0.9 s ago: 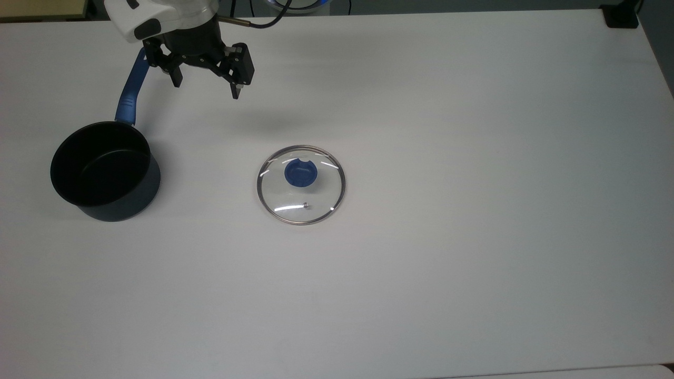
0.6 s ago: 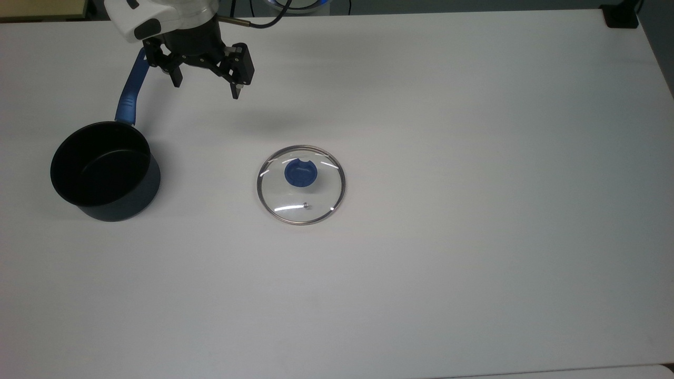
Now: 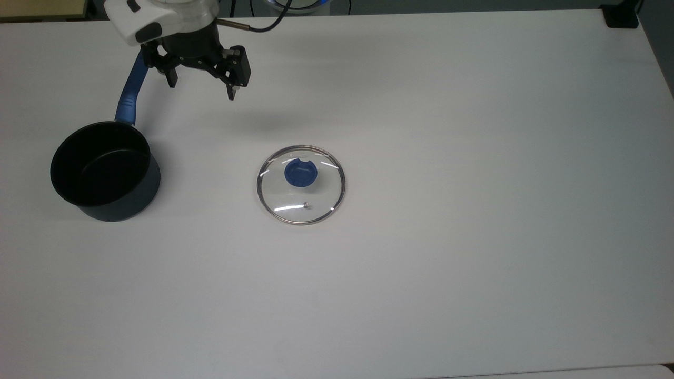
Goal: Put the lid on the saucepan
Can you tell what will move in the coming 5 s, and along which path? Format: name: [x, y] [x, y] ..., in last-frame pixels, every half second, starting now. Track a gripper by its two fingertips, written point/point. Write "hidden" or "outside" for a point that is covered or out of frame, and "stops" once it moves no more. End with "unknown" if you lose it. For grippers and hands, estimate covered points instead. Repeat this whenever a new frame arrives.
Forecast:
glass lid with blue knob: [301, 184] [301, 184] [301, 184] [302, 184] [306, 185] [272, 171] [207, 158] [130, 154] [101, 156] stops
gripper: [177, 86]/[230, 96] [226, 113]/[277, 118] [272, 153]/[319, 159] [287, 176]/[332, 181] [295, 181]/[326, 184] [272, 173]/[305, 178] [188, 143]/[222, 153] [110, 142]/[142, 154] [80, 147]/[110, 160] stops

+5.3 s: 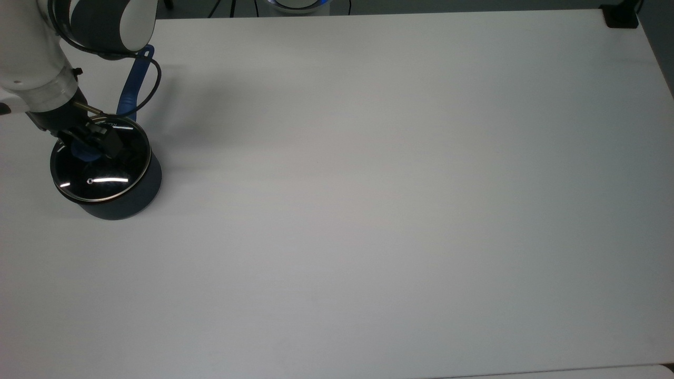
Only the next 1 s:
gripper: [76, 148]/[112, 162] [75, 126]/[123, 141] [168, 93]/[222, 100]

